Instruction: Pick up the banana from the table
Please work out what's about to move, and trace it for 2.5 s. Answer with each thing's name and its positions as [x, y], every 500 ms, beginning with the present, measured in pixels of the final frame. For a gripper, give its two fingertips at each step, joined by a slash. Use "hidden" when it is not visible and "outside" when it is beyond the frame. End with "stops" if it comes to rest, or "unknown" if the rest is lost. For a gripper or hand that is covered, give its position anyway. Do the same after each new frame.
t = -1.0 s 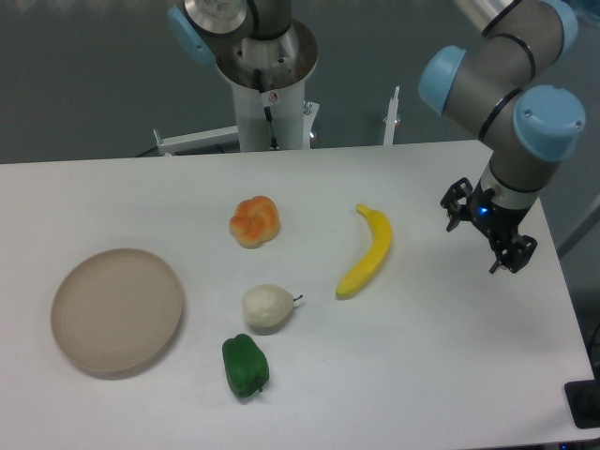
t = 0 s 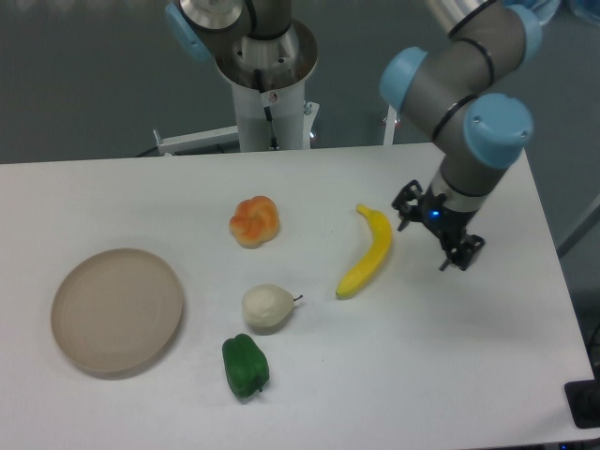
yellow banana: [371, 252] [371, 252] [371, 253] [371, 254] [385, 258] [415, 265]
robot gripper: [400, 229]/[442, 269] [360, 243]/[402, 277] [338, 254]/[377, 283] [353, 264]/[378, 281] [374, 272]/[393, 284] [404, 277]/[424, 291]

